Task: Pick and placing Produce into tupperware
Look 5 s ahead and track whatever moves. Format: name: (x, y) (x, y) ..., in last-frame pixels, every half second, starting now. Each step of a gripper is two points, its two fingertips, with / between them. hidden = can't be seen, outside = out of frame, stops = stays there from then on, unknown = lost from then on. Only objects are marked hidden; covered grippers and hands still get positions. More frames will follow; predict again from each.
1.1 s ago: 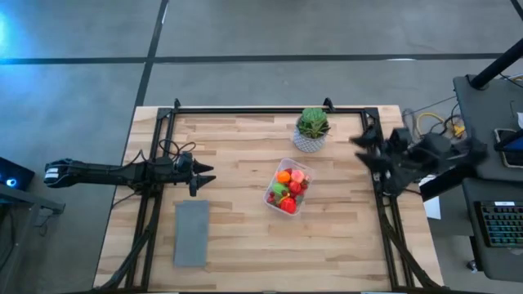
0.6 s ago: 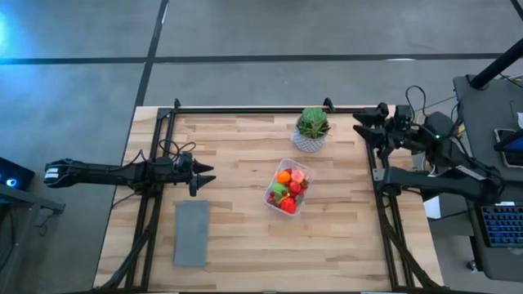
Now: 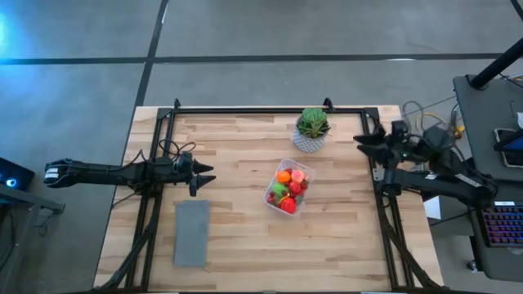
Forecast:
robot's right gripper: (355, 144)/(353, 137) (338, 165)/(335, 158) (341, 168)/(339, 158) (343, 172)/(340, 163) (340, 177)/(337, 166) (331, 180)/(331, 169) (328, 181)/(328, 168) stops

